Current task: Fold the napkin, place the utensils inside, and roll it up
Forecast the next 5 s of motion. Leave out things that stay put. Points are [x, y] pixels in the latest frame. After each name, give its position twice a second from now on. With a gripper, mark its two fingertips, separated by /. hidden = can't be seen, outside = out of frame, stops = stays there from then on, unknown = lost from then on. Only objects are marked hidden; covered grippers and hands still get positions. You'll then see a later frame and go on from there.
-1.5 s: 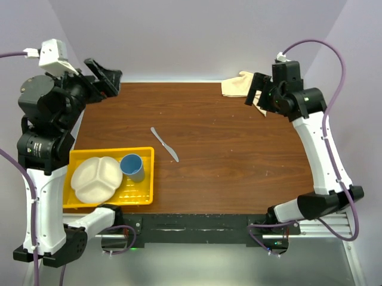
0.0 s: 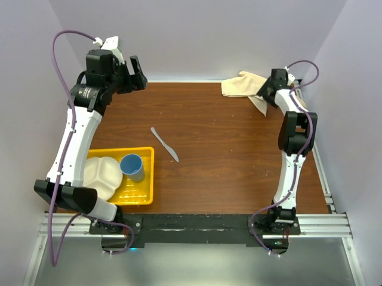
beige cloth napkin: [260, 91] [258, 95] [256, 100] [250, 115] [240, 140] [238, 146] [238, 146] [238, 146] [238, 146] [234, 147] [240, 143]
robot's left gripper: [126, 83]/[146, 80] [124, 81]/[144, 79] [131, 91]/[152, 90] [152, 126]/[169, 127] [178, 152]/[190, 155] [187, 155]/[197, 157] [154, 141]/[168, 140] [151, 144]/[165, 143] [151, 144]/[165, 143] [163, 149]/[177, 149] [188, 161]/[202, 163]
robot's right gripper: [261, 96]/[271, 104] [259, 104]/[267, 109] [253, 112]/[253, 112] [232, 165]/[244, 167] [230, 145]/[247, 149] [227, 143]/[240, 144] [199, 158]/[208, 154] [192, 164]/[198, 160] [197, 164]/[199, 163] [200, 144]/[200, 144] [217, 112]/[218, 111]

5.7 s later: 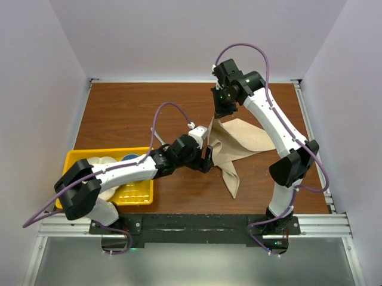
beige cloth napkin: [239, 144] [240, 143] [240, 132] [244, 124] [242, 128] [221, 95] [232, 152] [232, 153] [232, 152] [231, 150] [230, 146]
robot's left gripper: [199, 158]/[213, 164] [205, 156]/[214, 160] [197, 147]/[197, 147] [174, 98]/[174, 98] [175, 120]/[175, 120] [168, 98]/[168, 98] [171, 164]/[171, 164] [179, 161]/[179, 161] [181, 160]/[181, 160] [181, 161]/[181, 161] [181, 167]/[181, 167]
robot's right gripper: [217, 117]/[218, 116] [219, 116]/[219, 116] [253, 88]/[254, 88] [348, 72]/[349, 73] [289, 88]/[290, 88] [294, 84]/[295, 85] [271, 128]/[284, 127] [215, 109]/[231, 107] [211, 116]/[216, 116] [212, 120]/[214, 119] [214, 102]/[220, 102]

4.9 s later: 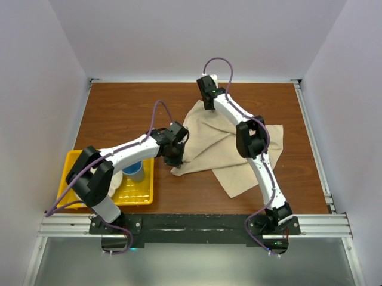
beige cloth napkin: [230, 147] [232, 145] [233, 144] [233, 145] [233, 147] [232, 149] [230, 150] [229, 150] [229, 150] [230, 139] [230, 127]
robot's left gripper: [180, 166]/[180, 166] [184, 160]/[184, 160] [187, 148]/[187, 148] [188, 151]/[188, 151] [184, 152]/[184, 152] [172, 169]/[172, 169] [182, 135]/[190, 136] [194, 129]/[198, 129] [191, 130]/[194, 130] [193, 123]/[196, 122] [192, 118]/[197, 116]
robot's right gripper: [213, 107]/[216, 107] [218, 110]/[230, 109] [235, 169]/[245, 169] [228, 182]/[237, 182] [235, 197]/[244, 198] [254, 147]/[263, 151] [271, 132]/[278, 135] [271, 136]/[278, 139] [269, 134]/[276, 137] [267, 113]/[274, 116] [248, 101]/[257, 104]

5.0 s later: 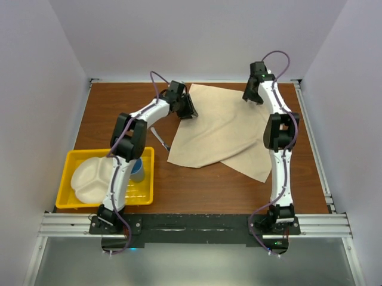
beige cloth napkin: [230, 127] [230, 127] [230, 127] [232, 130] [235, 134] [241, 141] [250, 146] [254, 150] stops
robot's left gripper: [193, 117]/[197, 115] [191, 132]/[197, 130] [184, 134]/[192, 133] [181, 136]/[189, 134] [179, 136]/[187, 135] [177, 138]/[185, 137] [177, 140]/[185, 140] [177, 141]/[185, 141] [169, 139]/[178, 138] [152, 134]/[163, 133] [144, 130]/[156, 128]
robot's right gripper: [249, 100]/[258, 103] [253, 141]/[264, 145] [263, 173]/[273, 179] [262, 176]/[268, 181] [270, 179]/[270, 179] [301, 173]/[301, 173] [315, 176]/[315, 176] [312, 164]/[325, 172] [239, 153]/[251, 151] [203, 191]/[211, 183] [204, 198]/[209, 193]

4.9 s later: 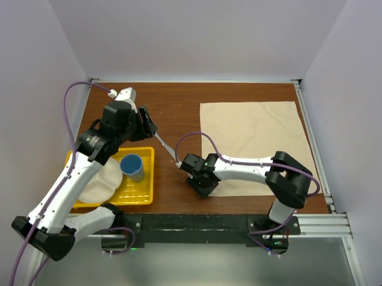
beige cloth napkin: [255, 150] [252, 153] [248, 157] [249, 154] [259, 146] [263, 143] [264, 143] stops
robot's left gripper: [144, 130]/[156, 127] [144, 130]/[156, 128] [145, 131]/[157, 129] [145, 134]/[157, 132] [148, 133]/[161, 132] [151, 130]/[164, 130] [152, 126]/[165, 125] [153, 125]/[165, 124] [153, 124]/[165, 123] [153, 123]/[165, 122] [156, 126]/[167, 125]
robot's right gripper: [203, 197]/[209, 192] [206, 196]/[207, 195] [196, 195]/[196, 195] [207, 168]/[207, 168] [261, 127]/[261, 127] [282, 112]/[282, 112] [284, 114]/[284, 114] [286, 112]/[286, 112] [288, 112]/[288, 112] [288, 112]/[288, 112] [285, 108]/[296, 112]

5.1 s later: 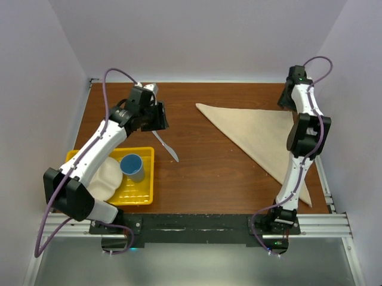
beige cloth napkin: [266, 142] [266, 142] [266, 142] [266, 142] [266, 142] [266, 142] [266, 142] [261, 140] [257, 139] stops
robot's left gripper: [157, 127]/[168, 126] [195, 117]/[195, 117] [217, 109]/[217, 109] [211, 113]/[211, 113] [210, 108]/[210, 108] [212, 108]/[212, 108] [212, 104]/[212, 104] [203, 105]/[203, 105] [191, 105]/[191, 105] [194, 99]/[194, 99] [188, 109]/[188, 109]
robot's right gripper: [284, 108]/[294, 112] [270, 142]/[277, 147] [279, 157]/[284, 161] [295, 187]/[297, 189] [299, 192]/[299, 193] [299, 198]/[299, 199] [295, 174]/[297, 176] [289, 167]/[291, 168] [287, 169]/[289, 171] [294, 169]/[297, 172] [296, 184]/[299, 186]

